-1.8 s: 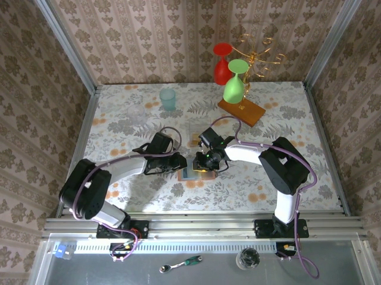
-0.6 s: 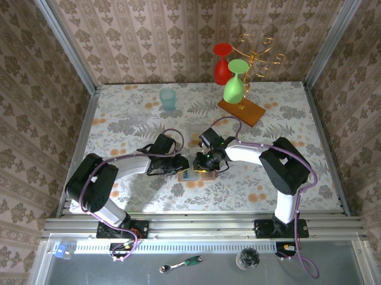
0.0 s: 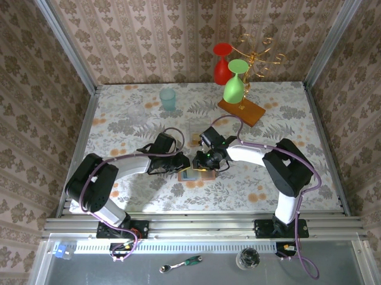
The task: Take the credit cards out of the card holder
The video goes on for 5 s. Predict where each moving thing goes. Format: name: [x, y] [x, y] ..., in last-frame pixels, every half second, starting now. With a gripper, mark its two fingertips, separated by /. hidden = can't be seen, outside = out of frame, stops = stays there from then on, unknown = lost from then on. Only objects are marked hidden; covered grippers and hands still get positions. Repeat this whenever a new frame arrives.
robot's left gripper: [188, 167]/[190, 165] [194, 162]/[196, 162] [205, 163]/[206, 162] [205, 167]/[210, 165] [202, 166]/[208, 163] [198, 163]/[208, 159] [190, 154]/[199, 150] [179, 162]/[188, 158] [179, 164]/[188, 160] stops
robot's right gripper: [195, 168]/[199, 168] [198, 161]/[202, 161] [205, 157]/[209, 158] [207, 157]/[211, 158] [207, 157]/[211, 158] [208, 157]/[212, 158] [208, 156]/[212, 157] [206, 158]/[211, 159] [201, 159]/[206, 160] [196, 162]/[201, 163] [197, 167]/[200, 167]

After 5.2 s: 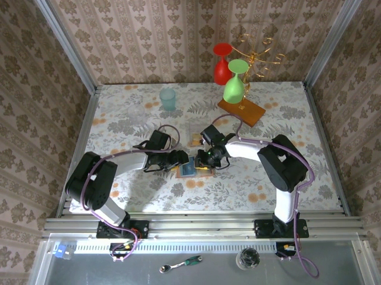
robot's left gripper: [178, 166]/[188, 161] [177, 168]/[187, 164] [177, 169]/[187, 164] [177, 166]/[186, 162] [183, 164]/[187, 162] [183, 168]/[184, 167] stops

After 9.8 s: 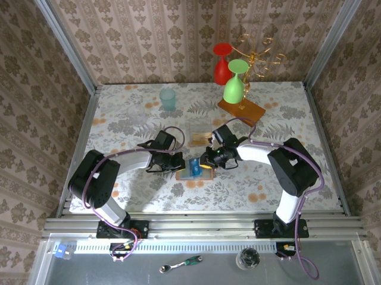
blue credit card: [196, 167] [197, 167] [199, 167] [201, 167] [201, 167] [203, 160] [205, 149] [206, 141] [205, 136] [204, 131] [203, 129]
robot's left gripper: [184, 168]/[184, 168] [184, 168]/[184, 168] [184, 168]/[184, 168] [184, 168]/[184, 168] [184, 168]/[184, 168] [183, 165]/[184, 165] [179, 164]/[179, 164] [174, 166]/[174, 165] [169, 163]/[170, 163] stops
robot's right gripper: [200, 164]/[202, 165] [204, 165]/[205, 165] [204, 165]/[206, 165] [201, 164]/[203, 165] [202, 165]/[203, 165] [204, 161]/[205, 161] [205, 148]/[205, 147] [209, 135]/[209, 135] [203, 123]/[204, 123] [203, 127]/[203, 126] [203, 125]/[204, 119]

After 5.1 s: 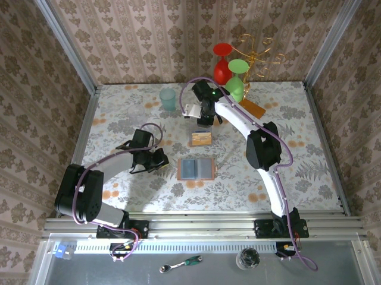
robot's right gripper: [203, 124]/[203, 119] [204, 131]/[206, 121] [203, 129]/[205, 119] [202, 129]/[204, 118] [201, 130]/[204, 117] [201, 133]/[204, 120] [202, 135]/[205, 122] [201, 125]/[204, 111] [199, 121]/[203, 107] stops

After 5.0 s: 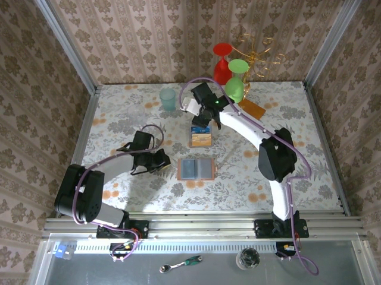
robot's left gripper: [169, 164]/[170, 163] [174, 164]/[175, 164] [176, 169]/[177, 169] [179, 167]/[180, 167] [179, 170]/[179, 169] [179, 171]/[179, 170] [179, 171]/[179, 171] [179, 171]/[179, 171] [178, 171]/[179, 170] [177, 167]/[178, 167] [181, 165]/[183, 164]
robot's right gripper: [198, 121]/[203, 107] [190, 143]/[199, 132] [189, 151]/[199, 147] [188, 151]/[196, 151] [189, 157]/[195, 158] [189, 161]/[195, 162] [187, 166]/[193, 167] [189, 167]/[194, 169] [193, 169]/[198, 170] stops

